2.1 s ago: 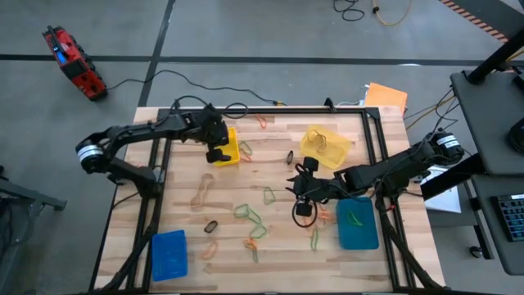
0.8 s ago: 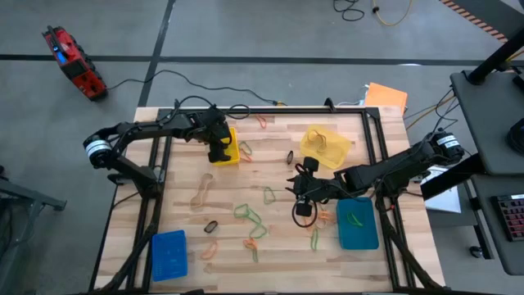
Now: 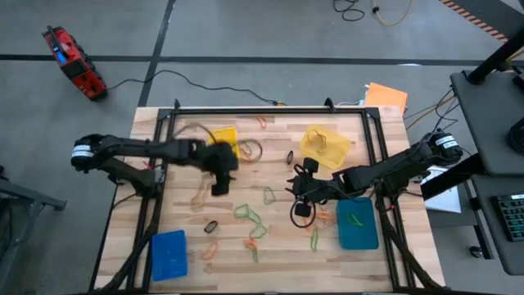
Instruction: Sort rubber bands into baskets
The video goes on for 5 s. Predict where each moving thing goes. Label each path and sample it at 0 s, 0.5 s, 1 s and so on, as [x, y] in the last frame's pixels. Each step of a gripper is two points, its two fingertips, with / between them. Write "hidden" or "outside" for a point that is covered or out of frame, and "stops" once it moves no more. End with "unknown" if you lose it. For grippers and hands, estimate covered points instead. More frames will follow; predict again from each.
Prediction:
robot's left gripper: [236, 172]/[236, 179] [237, 193]/[238, 201] [237, 200]/[239, 207] [238, 204]/[238, 208] [239, 206]/[239, 206] [240, 205]/[240, 205] [224, 216]/[224, 216] [166, 240]/[166, 240] [166, 242]/[166, 242] [163, 237]/[164, 242] [191, 223]/[191, 230]

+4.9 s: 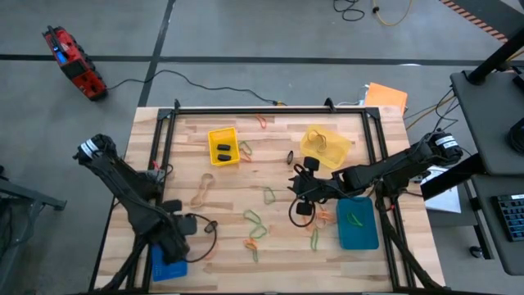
robot's left gripper: [182, 229]/[182, 236] [205, 207]/[205, 213] [213, 219]/[212, 223] [209, 218]/[209, 222] [212, 217]/[213, 224] [210, 217]/[211, 224] [210, 221]/[210, 221] [222, 188]/[222, 188] [223, 150]/[223, 150] stops

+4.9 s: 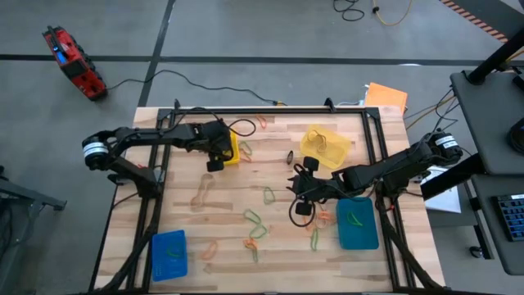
robot's left gripper: [221, 149]/[222, 150] [224, 146]/[225, 149] [238, 176]/[238, 180] [239, 202]/[238, 207] [237, 208]/[237, 213] [228, 200]/[228, 204] [227, 198]/[227, 203] [228, 199]/[229, 203] [229, 199]/[229, 204] [230, 199]/[230, 204] [236, 205]/[236, 219]
robot's right gripper: [286, 186]/[287, 181] [286, 186]/[287, 181] [286, 187]/[288, 181] [278, 192]/[279, 186] [269, 198]/[269, 193] [265, 206]/[265, 200] [269, 211]/[269, 205] [268, 204]/[269, 199] [269, 202]/[269, 202] [263, 208]/[263, 208] [248, 216]/[248, 216]

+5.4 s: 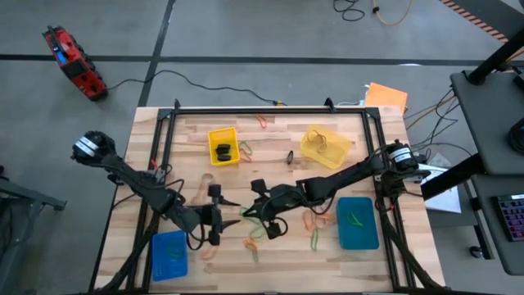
green rubber band: [244, 212] [243, 212] [239, 214] hidden hidden hidden hidden hidden hidden hidden [176, 248]
robot's left gripper: [240, 206]/[240, 220] [241, 213]/[241, 213] [238, 213]/[238, 213] [191, 230]/[191, 230] [166, 238]/[166, 238] [168, 248]/[168, 248] [170, 247]/[170, 248] [176, 244]/[175, 249] [219, 229]/[218, 234] [228, 249]/[226, 254] [230, 238]/[229, 242]
robot's right gripper: [243, 215]/[243, 215] [242, 214]/[242, 214] [243, 215]/[242, 209] [246, 210]/[244, 200] [247, 209]/[245, 199] [247, 209]/[245, 199] [247, 209]/[245, 199] [248, 209]/[246, 199] [252, 209]/[252, 200] [260, 204]/[260, 199] [300, 215]/[301, 213]

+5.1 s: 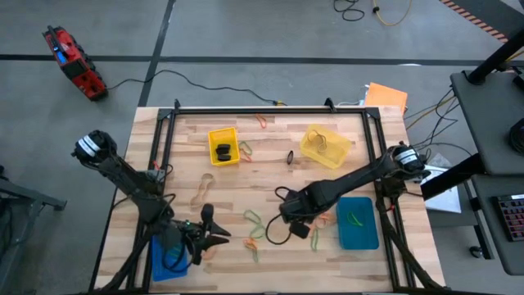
robot's left gripper: [231, 236]/[229, 240] [233, 225]/[232, 229] [233, 210]/[233, 215] [229, 197]/[230, 202] [224, 184]/[226, 188] [223, 181]/[225, 186] [222, 179]/[224, 184] [224, 185]/[226, 190] [225, 188]/[226, 192] [224, 184]/[225, 189] [222, 176]/[224, 181]
robot's right gripper: [305, 215]/[305, 214] [312, 207]/[312, 207] [305, 207]/[305, 207] [299, 203]/[299, 199] [302, 196]/[302, 187] [307, 206]/[306, 197] [309, 212]/[308, 204] [307, 214]/[306, 207] [336, 215]/[339, 210] [359, 226]/[363, 222] [359, 224]/[365, 218]

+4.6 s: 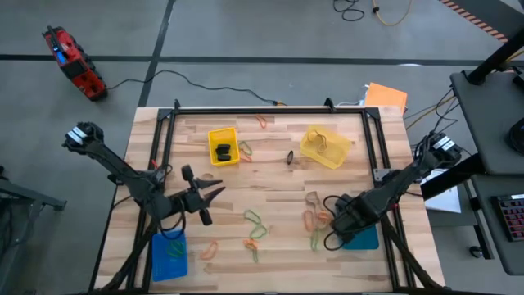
green rubber band: hidden hidden hidden hidden hidden hidden hidden [300, 192] [259, 210] [243, 208] [241, 209]
robot's left gripper: [223, 182]/[225, 187] [222, 175]/[224, 180] [222, 174]/[224, 179] [222, 175]/[224, 179] [222, 174]/[224, 179] [222, 174]/[224, 179] [222, 174]/[224, 179] [219, 176]/[221, 180] [231, 217]/[231, 223] [234, 202]/[235, 217] [235, 202]/[237, 216]
robot's right gripper: [356, 228]/[360, 223] [358, 224]/[364, 217] [353, 224]/[358, 218] [354, 226]/[358, 220] [355, 226]/[358, 220] [357, 223]/[357, 223] [358, 222]/[358, 222] [320, 194]/[320, 194] [264, 206]/[264, 206] [246, 208]/[246, 208] [243, 203]/[243, 203]

